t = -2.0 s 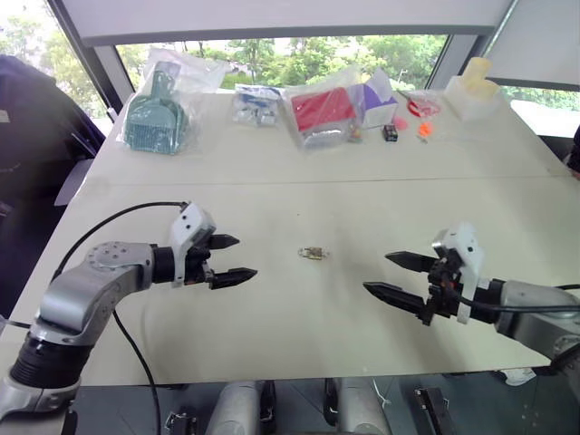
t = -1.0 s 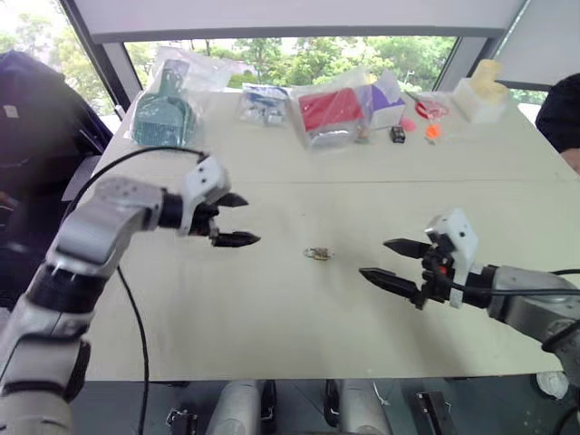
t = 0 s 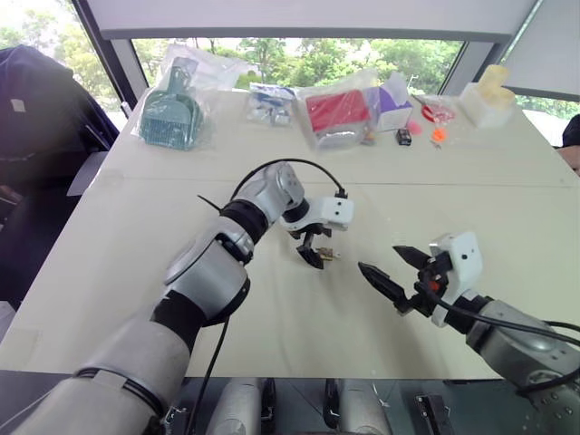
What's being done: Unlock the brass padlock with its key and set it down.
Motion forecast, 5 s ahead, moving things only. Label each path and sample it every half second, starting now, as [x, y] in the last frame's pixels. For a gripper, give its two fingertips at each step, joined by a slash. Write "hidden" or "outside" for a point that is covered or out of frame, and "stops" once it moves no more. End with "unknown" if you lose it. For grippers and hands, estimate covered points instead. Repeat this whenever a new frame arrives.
brass padlock: [322, 254] [323, 258] [332, 199] [335, 180] [341, 186] [343, 185] [343, 184] [342, 184] [339, 178] [343, 175] [336, 169]
small metal key: [336, 256] [337, 260] [347, 198] [351, 178] [357, 184] [357, 184] [358, 183] [357, 182] [354, 179] [358, 178] [353, 170]
left gripper: [323, 269]/[331, 237] [325, 264]/[326, 254] [334, 205]/[333, 196] [338, 186]/[337, 177] [345, 192]/[344, 181] [346, 191]/[345, 180] [347, 190]/[346, 179] [345, 190]/[344, 178] [342, 184]/[343, 169] [343, 180]/[346, 164] [337, 176]/[341, 160]
right gripper: [357, 263]/[391, 247] [356, 258]/[389, 242] [364, 213]/[389, 211] [350, 186]/[372, 187] [351, 183]/[359, 181] [352, 181]/[355, 179] [347, 182]/[360, 181] [351, 179]/[355, 177] [350, 176]/[353, 175] [358, 164]/[362, 175] [368, 165]/[372, 169]

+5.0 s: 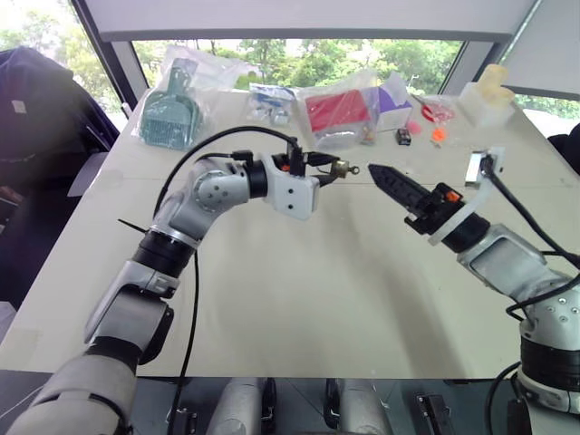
brass padlock: [336, 169] [343, 173] [348, 176] [355, 179] [347, 183] [342, 185] stops
left gripper: [337, 176]/[341, 160] [345, 180]/[349, 162] [346, 184]/[347, 161] [333, 184]/[321, 136] [338, 183]/[330, 136] [338, 183]/[333, 137] [335, 185]/[324, 143] [334, 181]/[318, 145] [335, 174]/[319, 138] [335, 179]/[320, 143] [334, 185]/[320, 149]
right gripper: [368, 165]/[372, 169] [352, 171]/[357, 169] [345, 175]/[350, 170] [350, 176]/[355, 172] [343, 182]/[348, 178] [338, 185]/[344, 182] [339, 183]/[345, 180] [340, 182]/[345, 180] [339, 182]/[344, 180] stops

